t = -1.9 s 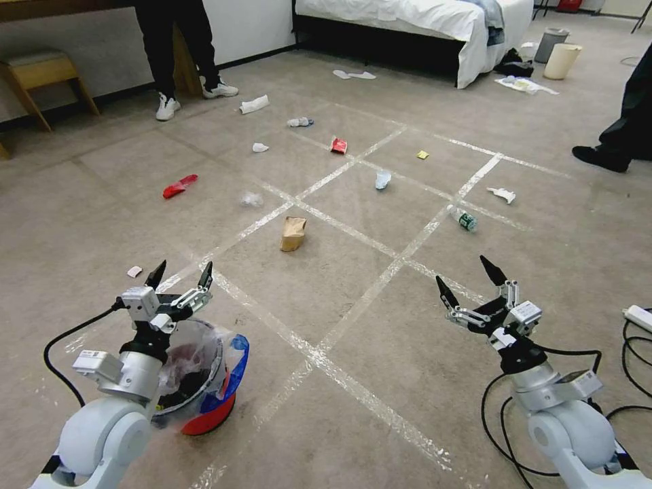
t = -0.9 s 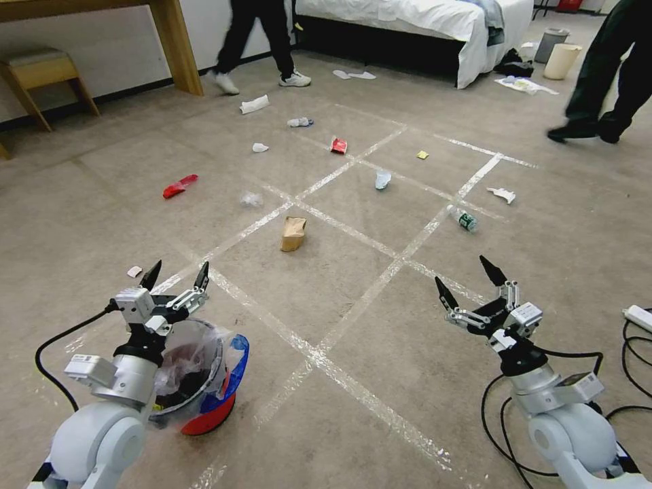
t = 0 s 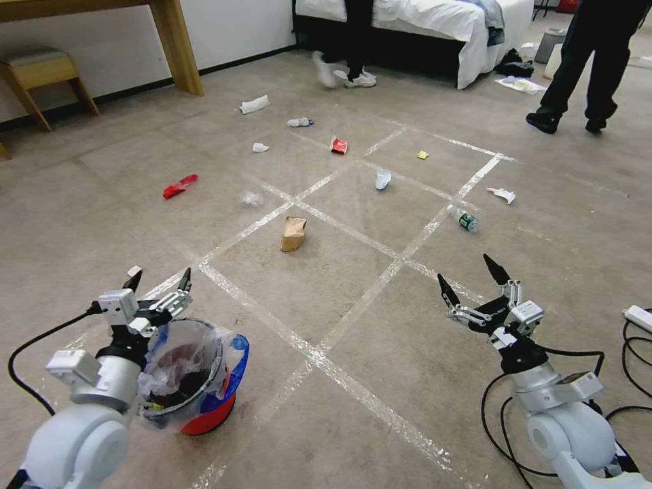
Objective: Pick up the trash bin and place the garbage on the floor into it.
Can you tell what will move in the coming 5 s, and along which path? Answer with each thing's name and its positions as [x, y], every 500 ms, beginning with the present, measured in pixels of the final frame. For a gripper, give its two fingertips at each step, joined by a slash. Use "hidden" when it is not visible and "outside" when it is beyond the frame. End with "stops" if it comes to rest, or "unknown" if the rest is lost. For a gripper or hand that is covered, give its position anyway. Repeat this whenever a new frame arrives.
red trash bin with plastic liner: [182, 376] [182, 376] [182, 376] [182, 376] [182, 376] [183, 376] [187, 375] [191, 374] [196, 374] [197, 361] [194, 340]
robot's left gripper: [139, 277]/[189, 273] [123, 296]/[174, 291] [87, 327]/[142, 315] [82, 348]/[136, 333] [85, 361]/[136, 345] [98, 369]/[147, 352] [115, 379]/[155, 364] [135, 380]/[149, 375] [146, 381]/[146, 381] [151, 373]/[151, 373] [145, 352]/[145, 352]
robot's right gripper: [488, 258]/[442, 277] [492, 258]/[446, 278] [493, 261]/[446, 281] [492, 263]/[446, 283] [491, 265]/[445, 285] [490, 268]/[444, 287] [491, 268]/[445, 286] [492, 268]/[447, 286] [494, 267]/[448, 285] [504, 263]/[456, 278] [513, 259]/[463, 272]

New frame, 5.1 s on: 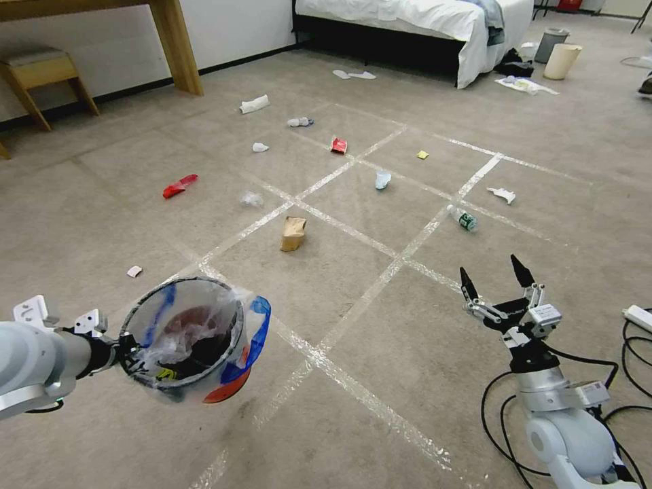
red trash bin with plastic liner: [194, 340] [172, 340] [169, 345] [177, 344] [177, 341] [175, 340] [174, 340] [168, 342] [153, 337] [145, 344] [138, 350]
brown paper bag: [293, 234] [293, 234] [292, 238] [290, 264] [286, 301] [282, 345] [279, 379] stops
robot's left gripper: [142, 350]/[142, 349] [120, 351]/[120, 351] [117, 356]/[117, 356] [125, 355]/[126, 355] [124, 352]/[124, 352] [123, 352]/[123, 352] [123, 352]/[123, 352] [118, 354]/[118, 354] [96, 348]/[96, 348] [97, 358]/[97, 358] [82, 365]/[82, 365]
robot's right gripper: [515, 259]/[464, 270] [512, 258]/[460, 270] [511, 260]/[460, 272] [512, 261]/[461, 273] [511, 261]/[460, 274] [509, 262]/[459, 274] [509, 263]/[458, 275] [510, 262]/[460, 276] [479, 257]/[437, 274] [417, 248]/[383, 258] [340, 279]/[306, 285]

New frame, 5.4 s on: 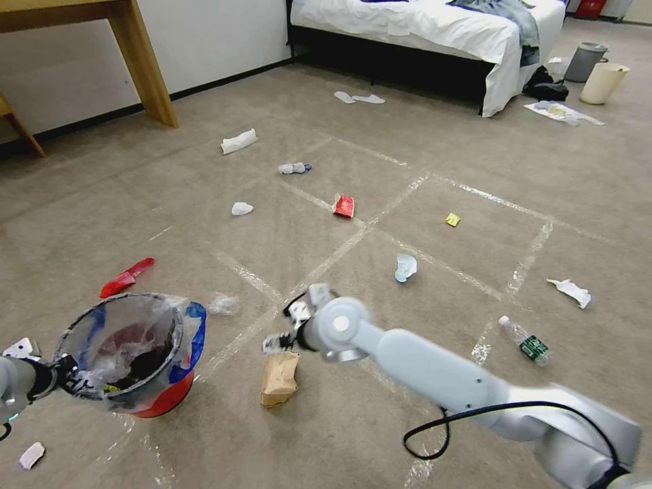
red trash bin with plastic liner: [131, 355] [135, 360] [139, 366] [140, 365] [143, 364] [144, 364] [148, 362] [150, 357] [153, 357] stops
robot's left gripper: [80, 373]/[80, 373] [82, 383]/[82, 382] [87, 384]/[87, 384] [87, 383]/[88, 383] [90, 380]/[91, 380] [92, 382]/[92, 381] [96, 378]/[97, 378] [97, 374]/[97, 373] [100, 374]/[101, 373] stops
robot's right gripper: [307, 333]/[269, 339] [313, 364]/[276, 369] [315, 380]/[277, 387] [314, 382]/[276, 386] [301, 356]/[265, 356] [298, 346]/[263, 345] [310, 348]/[276, 346] [306, 356]/[272, 352] [307, 360]/[274, 355] [313, 366]/[280, 360] [314, 373]/[282, 366]

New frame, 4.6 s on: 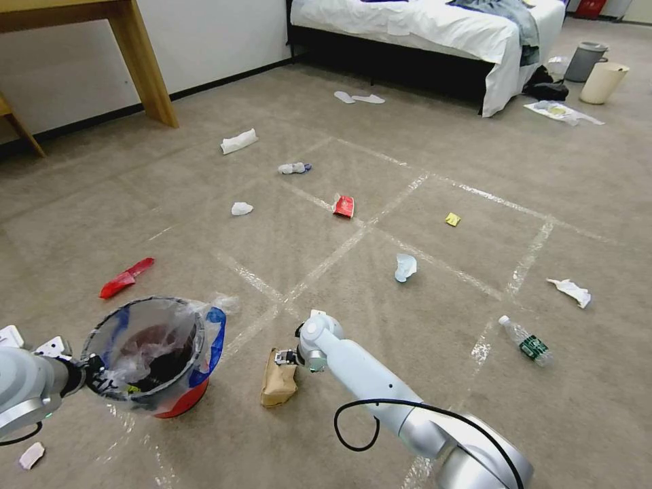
red trash bin with plastic liner: [156, 357] [156, 355] [159, 353] [160, 353] [161, 352] [165, 347] [171, 339] [169, 330] [168, 324] [169, 324] [173, 326]
brown paper bag: [279, 379] [278, 380] [275, 382] [285, 376] [298, 353] [291, 268] [260, 163] [184, 242] [164, 285] [168, 324] [177, 343]
robot's left gripper: [103, 373]/[104, 373] [103, 372]/[104, 372] [106, 369]/[106, 369] [109, 369]/[109, 369] [109, 367]/[109, 367] [112, 363]/[112, 363] [124, 356]/[124, 355] [122, 346]/[122, 346] stops
robot's right gripper: [313, 368]/[280, 362] [314, 375]/[281, 368] [298, 374]/[276, 369] [287, 367]/[282, 366] [299, 352]/[299, 352] [299, 255]/[299, 255] [262, 142]/[261, 142] [181, 233]/[181, 233] [171, 274]/[171, 274] [172, 272]/[158, 286] [221, 197]/[191, 213]

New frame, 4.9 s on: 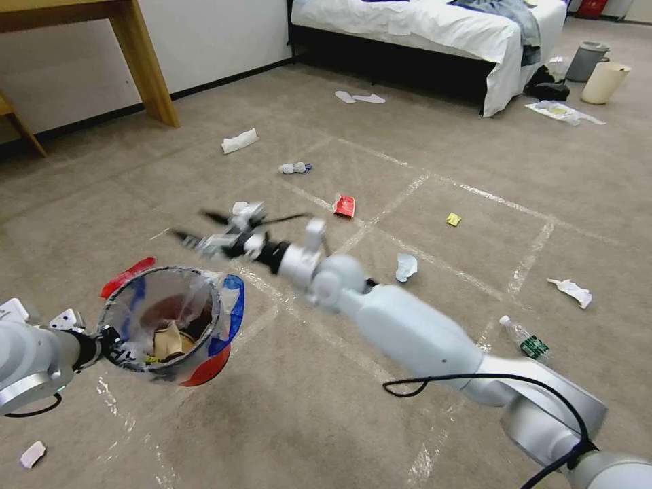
red trash bin with plastic liner: [171, 326] [183, 326] [191, 328] [194, 331] [196, 333] [196, 334] [193, 333] stops
brown paper bag: [174, 343] [187, 344] [199, 347] [204, 349] [206, 351] [207, 351] [204, 349] stops
robot's left gripper: [123, 344]/[123, 344] [138, 340]/[139, 340] [145, 348]/[145, 348] [145, 348]/[146, 348] [150, 352]/[150, 352] [151, 352]/[151, 352] [148, 351]/[148, 350] [145, 350]/[145, 350] stops
robot's right gripper: [195, 222]/[167, 241] [348, 169]/[320, 178] [454, 202]/[411, 217] [496, 242]/[448, 252] [529, 265]/[473, 271] [536, 279]/[476, 287] [528, 280]/[469, 288] [518, 280]/[461, 288] [514, 281]/[458, 289] [509, 282]/[453, 290] [504, 283]/[450, 291]

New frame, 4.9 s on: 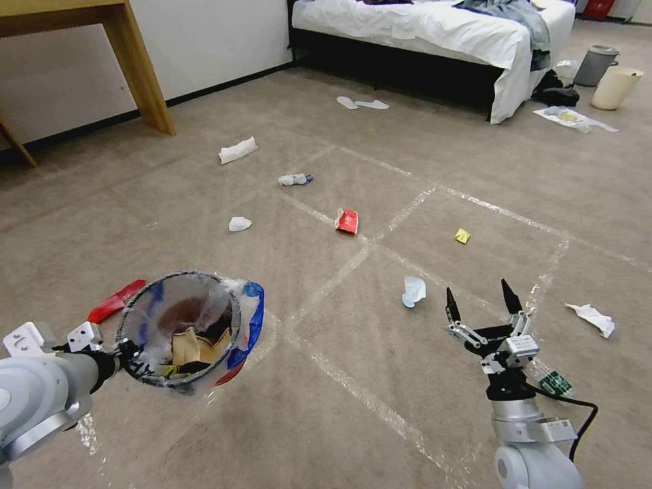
red trash bin with plastic liner: [188, 332] [187, 332] [187, 332] [187, 333] [187, 335] [187, 338] [187, 341] [187, 344] [187, 347] stops
brown paper bag: [200, 348] [199, 348] [199, 348] [199, 350] [199, 351] [198, 354] [197, 357] [196, 360] [196, 363] stops
robot's left gripper: [142, 350]/[142, 350] [141, 350]/[141, 350] [141, 351]/[141, 351] [140, 352]/[141, 352] [142, 354]/[143, 354] [144, 361]/[145, 361] [141, 359]/[141, 359] [140, 361]/[140, 361] [141, 364]/[141, 364] stops
robot's right gripper: [505, 284]/[450, 291] [504, 283]/[449, 290] [500, 283]/[446, 292] [500, 284]/[446, 291] [514, 266]/[460, 281] [567, 235]/[517, 259] [596, 308]/[566, 339] [647, 394]/[630, 430] outside/[630, 453] [634, 435]/[605, 459] [605, 436]/[575, 456]

